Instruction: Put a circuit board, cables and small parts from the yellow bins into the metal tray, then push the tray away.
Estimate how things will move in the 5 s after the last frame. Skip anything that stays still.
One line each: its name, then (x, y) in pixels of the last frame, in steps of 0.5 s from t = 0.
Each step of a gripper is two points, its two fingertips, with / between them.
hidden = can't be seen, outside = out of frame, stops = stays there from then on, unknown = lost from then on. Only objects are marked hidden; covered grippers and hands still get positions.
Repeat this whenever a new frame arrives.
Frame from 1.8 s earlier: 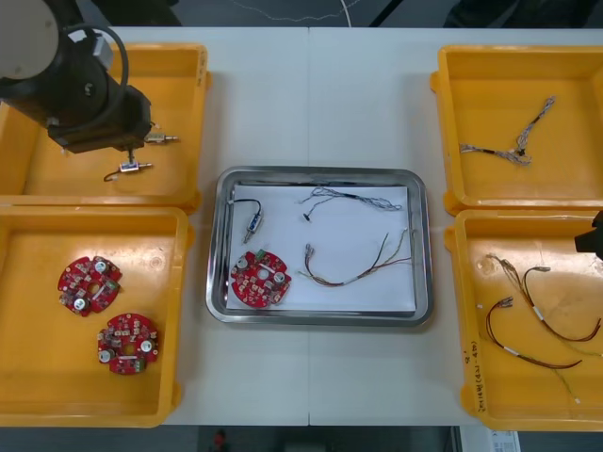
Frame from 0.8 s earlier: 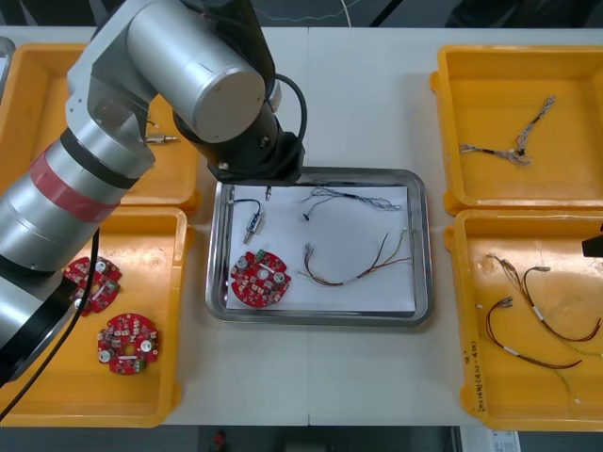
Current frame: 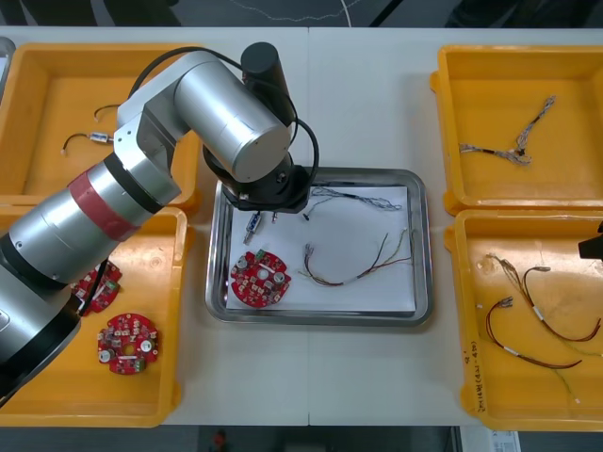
small solenoid with wire: (277, 194) (280, 208) (282, 215) (285, 216) stops
left gripper: (270, 200)/(284, 202) (272, 214)/(287, 216) (264, 208)/(283, 211) (248, 189)/(275, 193) (233, 169)/(267, 175) (160, 185)/(193, 191) (87, 201)/(118, 208) (14, 217)/(44, 224) outside outside outside
right gripper: outside outside outside outside outside outside outside (351, 293)/(354, 258) (322, 317)/(324, 287) (314, 329)/(315, 304) (313, 327)/(314, 311)

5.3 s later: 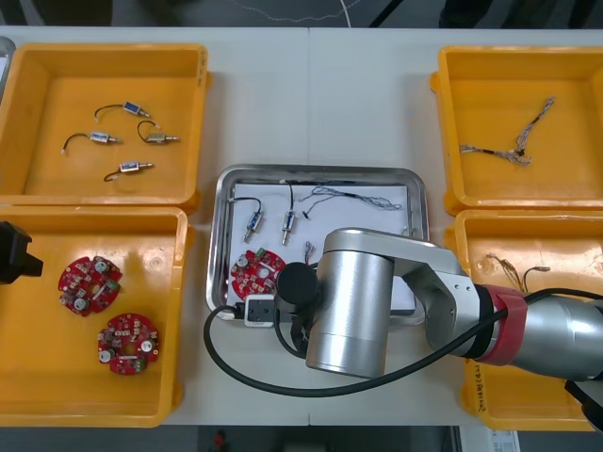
small solenoid with wire: (287, 216) (286, 197) (285, 179) (284, 148) (291, 105) (292, 86) hidden hidden hidden hidden (292, 85)
metal tray: (319, 244) (318, 224) (316, 205) (313, 173) (318, 128) (319, 108) stops
small solenoid with wire: (252, 218) (251, 199) (251, 181) (250, 151) (257, 108) (258, 89) stops
round red circuit board: (260, 277) (259, 257) (258, 236) (257, 203) (264, 157) (266, 136) stops
gray cable bundle: (349, 200) (346, 182) (344, 164) (341, 135) (345, 95) (345, 76) hidden hidden hidden hidden (346, 74)
multicolored cable: (356, 262) (354, 242) (352, 223) (349, 190) (353, 146) (353, 125) hidden hidden hidden hidden (353, 124)
right gripper: (313, 323)/(314, 314) (311, 301)/(312, 292) (308, 280)/(309, 270) (306, 244)/(307, 234) (311, 196)/(312, 186) (314, 174)/(315, 164) (316, 176)/(318, 161) (319, 181)/(322, 160) (321, 186)/(325, 159) (360, 189)/(369, 161) (409, 190)/(423, 163)

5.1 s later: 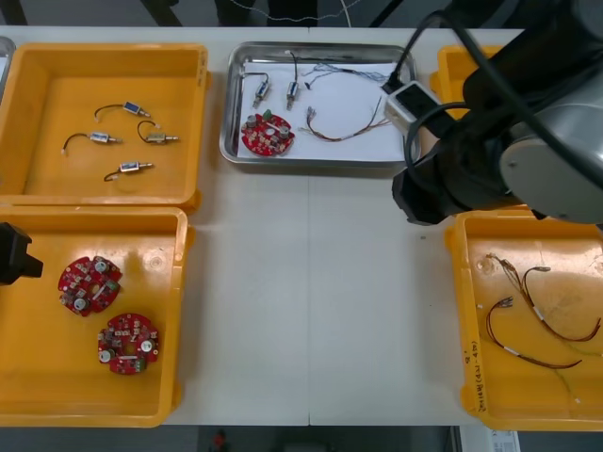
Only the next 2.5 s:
right gripper: (418, 190)/(433, 164) (529, 184)/(539, 154) outside outside outside outside

